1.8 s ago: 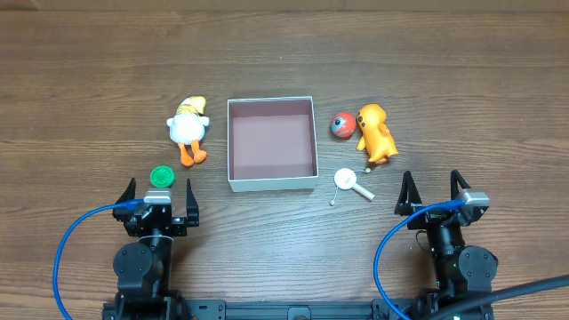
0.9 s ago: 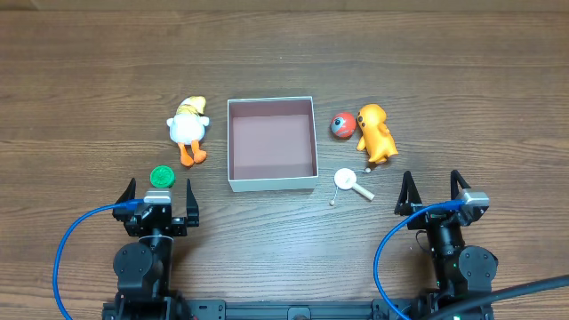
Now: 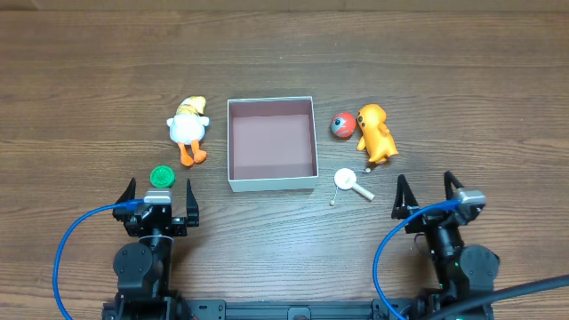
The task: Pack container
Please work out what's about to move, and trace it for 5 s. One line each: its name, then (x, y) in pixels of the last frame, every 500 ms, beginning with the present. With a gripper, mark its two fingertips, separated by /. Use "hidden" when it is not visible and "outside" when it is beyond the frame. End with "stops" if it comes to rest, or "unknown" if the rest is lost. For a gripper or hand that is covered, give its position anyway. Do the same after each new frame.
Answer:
robot's left gripper: (137, 180)/(187, 181) (137, 180)/(187, 181) (137, 180)/(187, 181) (137, 180)/(187, 181) (137, 180)/(187, 181) (137, 180)/(187, 181) (149, 173)/(199, 181) (140, 162)/(195, 172) (148, 134)/(196, 139) (162, 155)/(202, 164) (145, 153)/(187, 160)
robot's right gripper: (402, 179)/(448, 174) (421, 132)/(473, 128) (381, 118)/(421, 119) (365, 128)/(402, 116) (370, 127)/(409, 114) stops

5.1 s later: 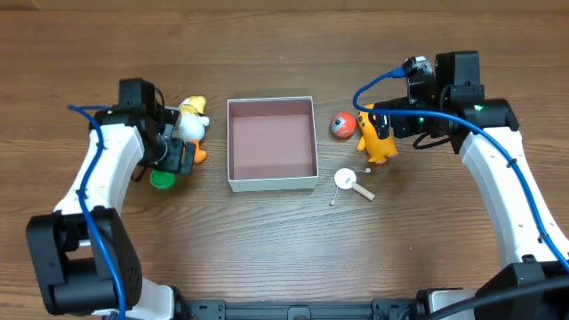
green round spinning top: (162, 176) (162, 176) (163, 177) (163, 178) (164, 179) (165, 182) (172, 170) (190, 137) (200, 116) hidden hidden
robot's left gripper: (148, 159)/(189, 166) (152, 163)/(192, 170) (154, 170)/(193, 176) (154, 172)/(190, 177) (158, 174)/(182, 178) (161, 174)/(179, 177) (157, 168)/(175, 171) (172, 131)/(190, 133) (228, 107)/(244, 112) (273, 125)/(289, 137) (263, 141)/(280, 153)

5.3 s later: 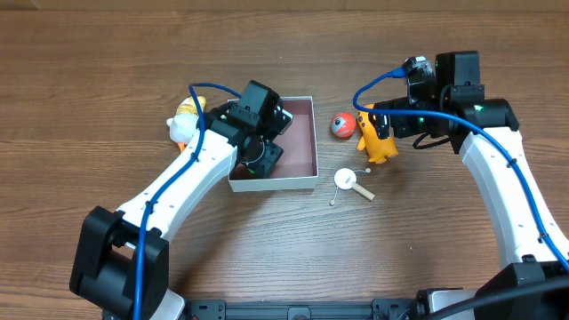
green round spinning top: (254, 164) (252, 164) (255, 153) (259, 140) stops
white plush duck with yellow hat: (188, 130) (188, 130) (188, 130) (188, 130) (188, 130) (188, 129) (188, 127) (188, 125) (185, 120) (180, 107) (184, 99)
robot's left gripper: (254, 150)/(272, 162) (247, 150)/(267, 164) (246, 129)/(271, 145) (170, 105)/(216, 99) (156, 126)/(197, 112) (174, 144)/(196, 139) (178, 132)/(179, 132) (153, 107)/(196, 105) (166, 122)/(204, 123) (184, 133)/(191, 134) (179, 100)/(187, 100)

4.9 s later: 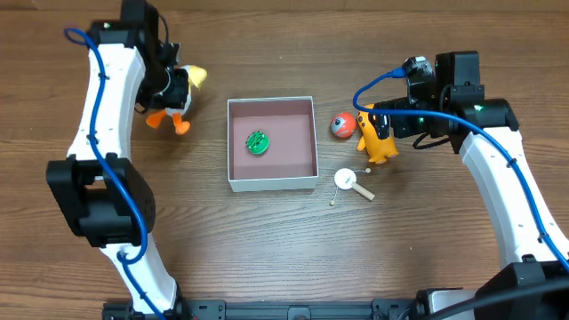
white plush duck with yellow hat: (176, 97) (217, 107) (258, 116) (270, 125) (260, 134) (254, 142) (251, 144) (250, 138) (247, 132) stops
robot's left gripper: (176, 106)/(183, 106) (226, 90)/(235, 90) (273, 112)/(281, 113) (269, 131)/(276, 130) (253, 140)/(261, 139) (248, 153)/(256, 152) (235, 155)/(261, 150) (237, 146)/(268, 141) (233, 147)/(265, 143) (239, 119)/(268, 115) (231, 113)/(267, 110)

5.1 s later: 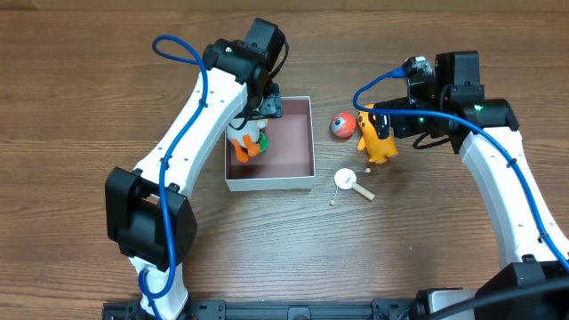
green round spinning top: (257, 142) (257, 142) (257, 142) (272, 148) (271, 149) (271, 150) (271, 148) stops
white plush duck with yellow hat: (247, 132) (247, 132) (248, 132) (253, 138) (255, 140) (259, 124) (255, 121) (251, 128) (250, 135) (249, 139) (248, 141)
robot's left gripper: (231, 114)/(268, 111) (232, 122)/(268, 121) (235, 126)/(264, 126) (241, 136)/(256, 136) (248, 138)/(249, 138) (252, 120)/(253, 120) (252, 114)/(254, 115) (237, 114)/(248, 119) (229, 114)/(255, 124) (193, 96)/(238, 89) (157, 105)/(199, 86)

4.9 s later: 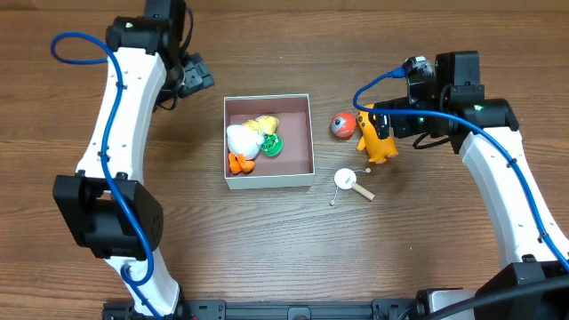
robot's right gripper: (370, 125)/(409, 112) (370, 125)/(409, 112) (370, 123)/(409, 110) (366, 137)/(402, 126) (369, 146)/(395, 139) (376, 147)/(388, 144) (369, 149)/(394, 143) (373, 148)/(401, 141) (344, 185)/(369, 169) (356, 195)/(377, 180) (360, 202)/(381, 187)

